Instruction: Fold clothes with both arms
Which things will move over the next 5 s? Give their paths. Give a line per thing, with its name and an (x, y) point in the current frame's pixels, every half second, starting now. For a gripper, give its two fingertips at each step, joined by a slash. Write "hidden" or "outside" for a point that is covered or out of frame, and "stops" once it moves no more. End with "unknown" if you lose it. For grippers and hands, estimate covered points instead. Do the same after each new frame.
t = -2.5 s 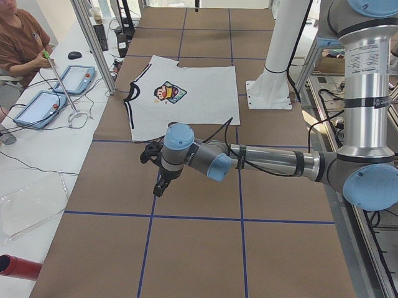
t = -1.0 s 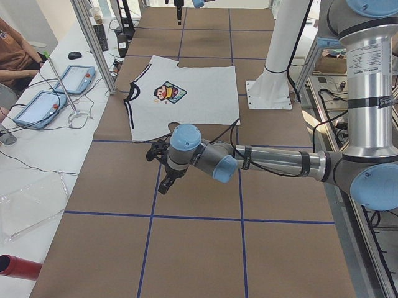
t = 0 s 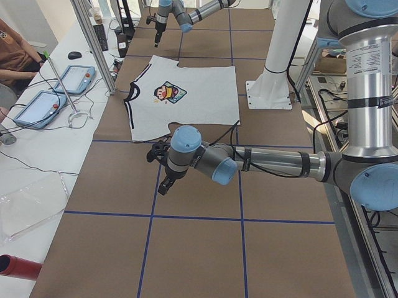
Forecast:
robot's left gripper: (164, 191)/(177, 175) (164, 191)/(177, 175) (164, 191)/(177, 175) (164, 192)/(177, 175) (164, 191)/(177, 175) (164, 190)/(177, 173) (162, 188)/(175, 171) (157, 155)/(166, 139) (155, 132)/(161, 117) (137, 141)/(141, 128) (133, 142)/(135, 134)
robot's right gripper: (157, 47)/(159, 42) (152, 56)/(157, 52) (152, 58)/(156, 54) (153, 57)/(154, 57) (151, 60)/(151, 60) (148, 70)/(148, 70) (146, 70)/(146, 70) (150, 68)/(153, 63) (164, 50)/(167, 46) (174, 42)/(178, 38) (176, 40)/(180, 37)

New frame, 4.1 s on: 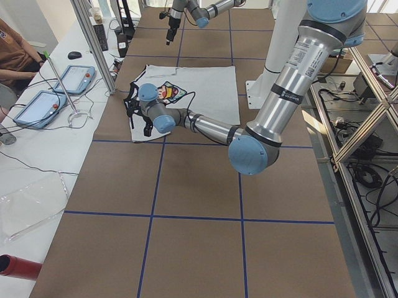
robot's left gripper: (151, 134)/(156, 120) (135, 142)/(138, 129) (132, 142)/(134, 134) (133, 142)/(134, 136) (133, 136)/(133, 136) (139, 111)/(139, 111) (138, 105)/(138, 105) (134, 105)/(135, 101) (150, 102)/(152, 90) (173, 101)/(174, 88) (188, 102)/(188, 87)
robot's right gripper: (167, 46)/(171, 43) (175, 41)/(179, 38) (176, 40)/(180, 37) (177, 40)/(180, 37) (176, 40)/(180, 37) (176, 40)/(180, 37) (176, 40)/(179, 36) (175, 42)/(179, 38) (183, 53)/(189, 51) (213, 64)/(219, 60) (229, 70)/(235, 66)

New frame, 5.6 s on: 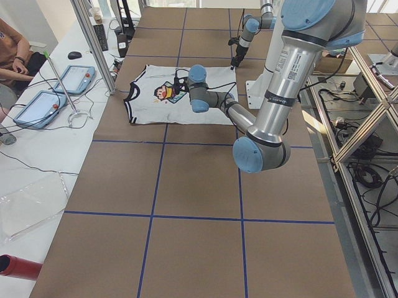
robot's left gripper: (191, 102)/(190, 88) (201, 104)/(199, 89) (233, 111)/(229, 99) (246, 125)/(241, 115) (245, 125)/(240, 116) (243, 126)/(239, 118) (242, 126)/(238, 119) (240, 125)/(238, 120) (238, 121)/(238, 121) (240, 107)/(240, 107) (239, 92)/(239, 92)
robot's right gripper: (232, 70)/(235, 68) (233, 67)/(234, 67) (234, 65)/(234, 65) (234, 65)/(234, 65) (234, 65)/(234, 65) (234, 65)/(234, 65) (234, 65)/(234, 65) (234, 65)/(234, 65) (234, 65)/(234, 65) (236, 61)/(237, 61) (236, 54)/(236, 54)

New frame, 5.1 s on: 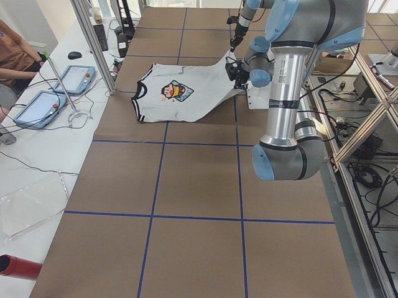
white printed T-shirt: (185, 91) (179, 92) (172, 92) (166, 92) (166, 92) (165, 92) (164, 92) (164, 92) (164, 92) (165, 92) (169, 90)
robot's left gripper: (237, 90)/(237, 89) (205, 88)/(205, 88) (171, 99)/(171, 98) (152, 108)/(152, 108) (146, 115)/(146, 115) (145, 116)/(145, 115) (142, 118)/(143, 111) stops
robot's right gripper: (233, 53)/(233, 53) (211, 53)/(211, 53) (184, 54)/(184, 53) (161, 57)/(161, 57) (151, 58)/(152, 58) (151, 60)/(151, 59) (150, 59)/(156, 56) (169, 58)/(176, 55) (180, 63)/(187, 61) (184, 67)/(192, 64) (187, 67)/(190, 66)

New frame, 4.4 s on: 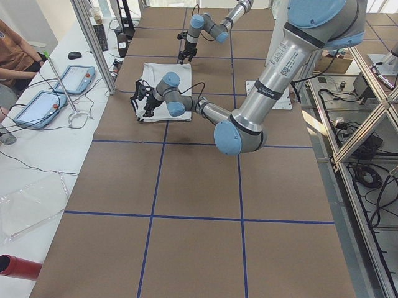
white printed T-shirt: (164, 92) (168, 91) (172, 89) (176, 87) (199, 83) (208, 82) (213, 81) (213, 81) (213, 81) (211, 82) (203, 85)
robot's left gripper: (144, 117)/(145, 110) (145, 118)/(145, 111) (145, 119)/(146, 112) (156, 113)/(157, 105) (189, 104)/(188, 92) (210, 104)/(206, 91) (214, 108)/(210, 97) (212, 110)/(210, 101) (211, 112)/(209, 106) (203, 110)/(203, 110) (169, 103)/(169, 103)
robot's right gripper: (184, 66)/(191, 64) (186, 67)/(191, 66) (189, 65)/(190, 65) (210, 59)/(210, 59) (237, 61)/(237, 60) (251, 61)/(251, 61) (244, 60)/(247, 57) (232, 57)/(240, 53) (230, 58)/(238, 54) (229, 58)/(237, 54) (226, 57)/(234, 54)

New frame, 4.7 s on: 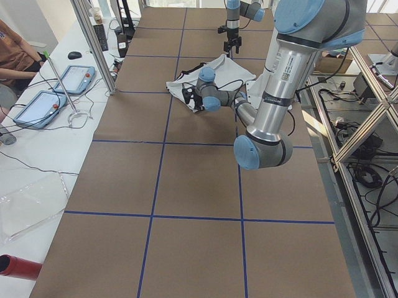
white printed T-shirt: (210, 83) (199, 87) (189, 91) (182, 94) stops
robot's left gripper: (196, 109)/(196, 109) (154, 101)/(154, 100) (141, 97)/(140, 93) (149, 90)/(147, 83) (158, 87)/(157, 78) stops
robot's right gripper: (229, 58)/(237, 54) (223, 56)/(232, 54) (215, 58)/(224, 57) (208, 66)/(215, 64) (214, 74)/(213, 68) (216, 75)/(214, 72) (217, 76)/(214, 74) (216, 77)/(214, 75) (216, 76)/(216, 76) (217, 73)/(217, 73) (218, 72)/(218, 72)

